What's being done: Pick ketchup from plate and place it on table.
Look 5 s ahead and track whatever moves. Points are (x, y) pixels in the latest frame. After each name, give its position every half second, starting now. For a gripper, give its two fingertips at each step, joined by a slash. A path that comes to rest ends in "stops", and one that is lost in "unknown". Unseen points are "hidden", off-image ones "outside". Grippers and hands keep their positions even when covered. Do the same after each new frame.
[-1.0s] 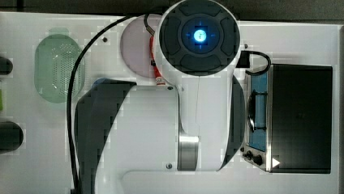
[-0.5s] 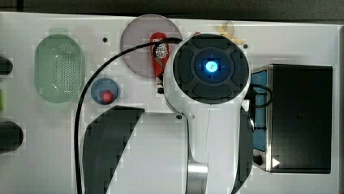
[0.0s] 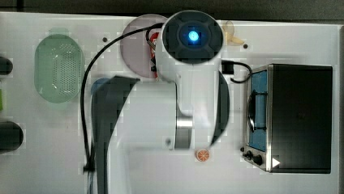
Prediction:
red ketchup bottle: (160, 57) hidden hidden hidden hidden hidden hidden (161, 62) hidden hidden (183, 117)
gripper: (188, 96)/(164, 72) (179, 81)/(155, 69) (180, 73)/(156, 68) (174, 64)/(152, 61) (169, 64)/(149, 62) (164, 56)/(149, 56) (168, 57)/(152, 56) (179, 60)/(160, 55) (192, 84)/(172, 74) (194, 111)/(179, 101) (192, 125)/(176, 113)

